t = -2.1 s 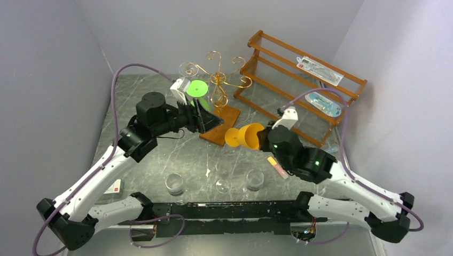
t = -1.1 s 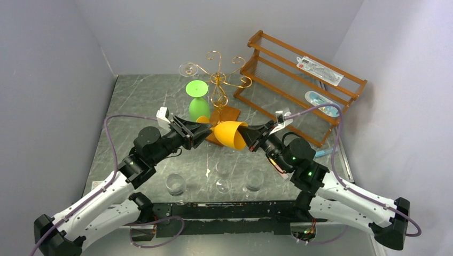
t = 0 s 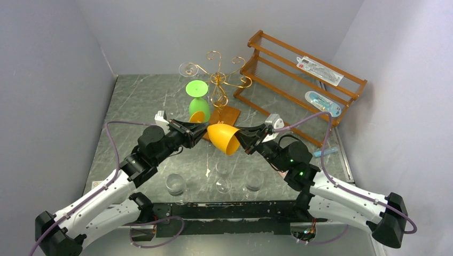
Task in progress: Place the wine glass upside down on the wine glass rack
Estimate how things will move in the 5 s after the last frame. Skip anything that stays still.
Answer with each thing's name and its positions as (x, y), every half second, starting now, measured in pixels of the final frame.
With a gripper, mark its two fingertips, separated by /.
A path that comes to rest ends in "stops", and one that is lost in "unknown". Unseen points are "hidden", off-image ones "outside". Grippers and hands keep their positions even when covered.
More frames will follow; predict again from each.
orange wine glass: (217, 134) (214, 136) (198, 131) (197, 125) (197, 123) (197, 124) (197, 121) (212, 121) (234, 123) (263, 100) (262, 76)
robot's left gripper: (209, 125)/(209, 124) (204, 124)/(204, 123) (185, 117)/(186, 117) (185, 112)/(186, 112) (194, 114)/(195, 115) (198, 118)/(199, 120) (193, 114)/(201, 127) (177, 123)/(190, 139) (174, 123)/(188, 136) (173, 122)/(188, 130) (173, 123)/(188, 130)
robot's right gripper: (230, 129)/(231, 129) (232, 143)/(239, 133) (238, 131)/(246, 124) (218, 124)/(226, 118) (204, 121)/(209, 120) (196, 116)/(199, 117) (199, 116)/(199, 116) (206, 119)/(206, 119) (232, 117)/(232, 117) (261, 91)/(261, 91) (259, 67)/(259, 67)

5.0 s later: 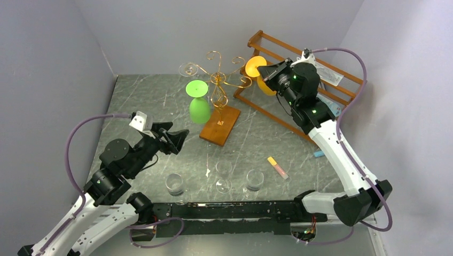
orange wine glass: (262, 76) (250, 76) (244, 81) (245, 87) (247, 88) (254, 87) (253, 89) (250, 93) (247, 97) (248, 95) (247, 85)
robot's right gripper: (260, 67)/(260, 67) (247, 68)/(247, 68) (240, 74)/(240, 74) (242, 79)/(242, 79) (245, 80)/(245, 80) (253, 78)/(253, 78) (255, 76)/(256, 77) (255, 74)/(261, 79) (264, 76)/(272, 81) (252, 89)/(260, 93) (254, 83)/(256, 84)

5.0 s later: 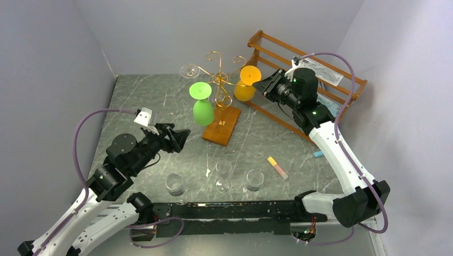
clear wine glass: (253, 183) (253, 183) (253, 183) (253, 183) (253, 183) (253, 183) (253, 181) (252, 176) (252, 161) (242, 141) (226, 134)
robot's left gripper: (175, 125)/(189, 130) (175, 125)/(190, 130) (172, 120)/(189, 126) (177, 119)/(196, 126) (180, 118)/(198, 126) (184, 116)/(202, 123) (181, 118)/(200, 125) (176, 120)/(194, 127) (173, 124)/(191, 129) (172, 128)/(189, 127) (185, 130)/(200, 132)
robot's right gripper: (254, 84)/(255, 85) (255, 80)/(260, 84) (266, 105)/(275, 107) (271, 147)/(282, 147) (268, 159)/(279, 159) (262, 163)/(274, 161) (249, 180)/(259, 175) (254, 174)/(257, 173) (260, 155)/(261, 154) (257, 134)/(258, 133) (242, 130)/(243, 130)

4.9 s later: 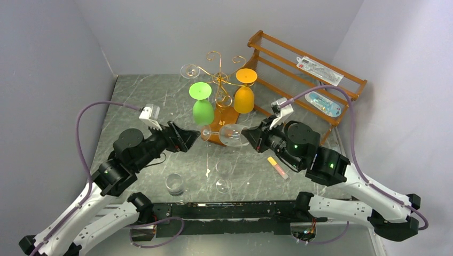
clear wine glass: (228, 134) (219, 130) (202, 126) (192, 130) (186, 131) (183, 129) (182, 122) (194, 126) (199, 132) (204, 139) (212, 132)
robot's left gripper: (184, 130)/(199, 132) (179, 137)/(191, 130) (177, 132)/(177, 122) (180, 128)/(177, 114) (179, 121)/(178, 120) (175, 117)/(175, 116) (183, 108)/(183, 108) (201, 118)/(201, 119) (206, 127)/(207, 129) (214, 133)/(214, 135) (213, 128)/(216, 142)
robot's right gripper: (243, 130)/(244, 130) (235, 126)/(236, 126) (218, 121)/(219, 120) (207, 126)/(207, 125) (202, 128)/(202, 127) (202, 134)/(208, 128) (216, 134)/(226, 125) (204, 131)/(214, 123) (206, 131)/(214, 125) (204, 129)/(210, 128) (214, 127)/(214, 127)

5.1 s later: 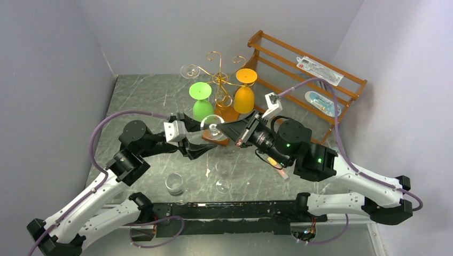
clear wine glass: (214, 130) (235, 119) (236, 111) (236, 103) (230, 99) (222, 101) (225, 104) (228, 106) (232, 107) (232, 110) (229, 115)
robot's left gripper: (212, 127)/(216, 145) (199, 122)/(209, 139) (190, 120)/(202, 133) (188, 120)/(202, 133) (187, 119)/(200, 132) (183, 121)/(198, 130) (179, 120)/(197, 129) (178, 119)/(196, 128) (177, 120)/(195, 128) (173, 120)/(192, 127) (167, 120)/(188, 129)
robot's right gripper: (219, 125)/(219, 125) (239, 117)/(239, 117) (244, 102)/(244, 102) (238, 96)/(238, 96) (233, 91)/(233, 91) (225, 92)/(225, 92) (225, 96)/(225, 96) (230, 98)/(230, 98) (234, 97)/(234, 97) (236, 96)/(238, 98) (246, 99)/(253, 105)

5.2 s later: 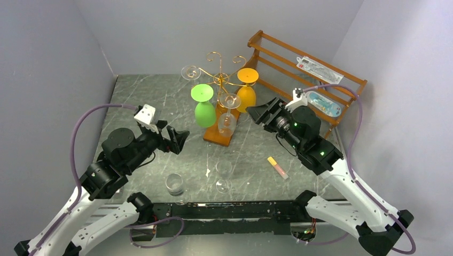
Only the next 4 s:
slender clear wine glass: (224, 175) (224, 175) (224, 175) (224, 175) (222, 176) (223, 172) (227, 160) (231, 149) (233, 144)
robot's left gripper: (168, 122)/(188, 131) (187, 132)/(205, 141) (203, 150)/(216, 160) (214, 161)/(222, 169) (215, 163)/(221, 169) (217, 167)/(218, 168) (216, 157)/(217, 158) (219, 141)/(220, 142) (221, 137)/(222, 138)
robot's right gripper: (248, 108)/(257, 113) (251, 129)/(263, 132) (248, 133)/(259, 136) (248, 135)/(259, 138) (251, 134)/(262, 137) (250, 136)/(261, 140) (246, 139)/(253, 145) (247, 133)/(249, 140) (251, 132)/(253, 141)

